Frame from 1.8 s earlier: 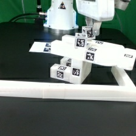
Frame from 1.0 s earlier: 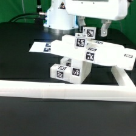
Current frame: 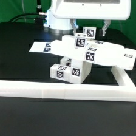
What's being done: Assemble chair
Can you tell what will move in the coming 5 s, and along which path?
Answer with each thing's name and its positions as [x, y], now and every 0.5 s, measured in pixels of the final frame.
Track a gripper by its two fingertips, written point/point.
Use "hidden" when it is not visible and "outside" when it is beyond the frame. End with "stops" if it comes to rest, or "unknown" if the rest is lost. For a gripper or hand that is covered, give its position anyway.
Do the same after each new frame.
white tagged cube nut: [89, 33] [90, 33] [90, 33] [90, 33] [91, 33] [92, 33] [93, 33] stops
gripper: [78, 35]/[101, 36] [84, 35]/[94, 36] [85, 35]/[94, 36] [87, 35]/[95, 36] [89, 35]/[95, 37] [91, 35]/[95, 37] [90, 33]/[99, 37] [85, 34]/[104, 38] [84, 34]/[107, 37] [82, 35]/[105, 36] [88, 36]/[97, 36]

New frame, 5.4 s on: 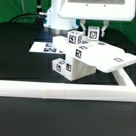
white tagged cube nut: [94, 33] [94, 33] [95, 33] [97, 34] [97, 34] [97, 34] [98, 34] [98, 34] [98, 34] [99, 34] [100, 34]
gripper: [88, 36]/[98, 36] [90, 35]/[99, 37] [92, 35]/[99, 37] [92, 35]/[100, 38] [88, 34]/[106, 38] [88, 34]/[111, 37] [86, 35]/[109, 36] [89, 35]/[106, 35] [93, 35]/[102, 36] [95, 36]/[104, 37] [97, 36]/[104, 37]

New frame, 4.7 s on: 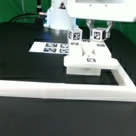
white tagged cube nut: [99, 34] [100, 35] [101, 35] [103, 35] [103, 35] [103, 35] [103, 35] [103, 35] [103, 35] [103, 35] [105, 35]
gripper: [96, 36]/[104, 37] [98, 36]/[104, 37] [101, 36]/[104, 37] [97, 35]/[108, 39] [94, 34]/[113, 38] [93, 35]/[115, 37] [91, 36]/[115, 36] [97, 36]/[108, 36] [98, 35]/[108, 36] [99, 35]/[108, 36] [102, 35]/[109, 37]

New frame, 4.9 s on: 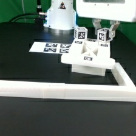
white tagged cube nut: [105, 35] [107, 35] [109, 36] [109, 36] [109, 36] [109, 36] [108, 36] [109, 36] [109, 36] stops
gripper: [101, 35]/[109, 37] [105, 35]/[110, 37] [104, 34]/[113, 38] [100, 34]/[117, 38] [99, 34]/[121, 37] [97, 36]/[120, 37] [103, 36]/[113, 36] [104, 36]/[113, 37] [105, 35]/[113, 37] [108, 35]/[113, 37] [110, 35]/[113, 37]

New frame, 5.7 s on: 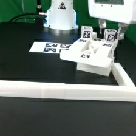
white chair assembly: [92, 53] [92, 53] [92, 53] [92, 53] [93, 53] [93, 53] [94, 53] [95, 53] [95, 53] stops
gripper: [105, 35]/[119, 38] [102, 34]/[123, 37] [100, 35]/[124, 37] [107, 36]/[117, 36] [107, 35]/[117, 36] [108, 35]/[117, 36] [109, 35]/[116, 37] [111, 35]/[115, 37] [111, 35]/[115, 37] [106, 34]/[121, 38] [104, 35]/[124, 37]

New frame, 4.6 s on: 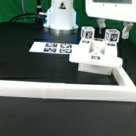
gripper: [105, 34]/[122, 38] [103, 34]/[125, 37] [102, 35]/[126, 36] [101, 35]/[124, 36] [107, 36]/[117, 36] [107, 35]/[117, 36] [106, 35]/[116, 36] [106, 35]/[115, 37] [108, 35]/[114, 37] [108, 35]/[114, 37] [103, 35]/[120, 38]

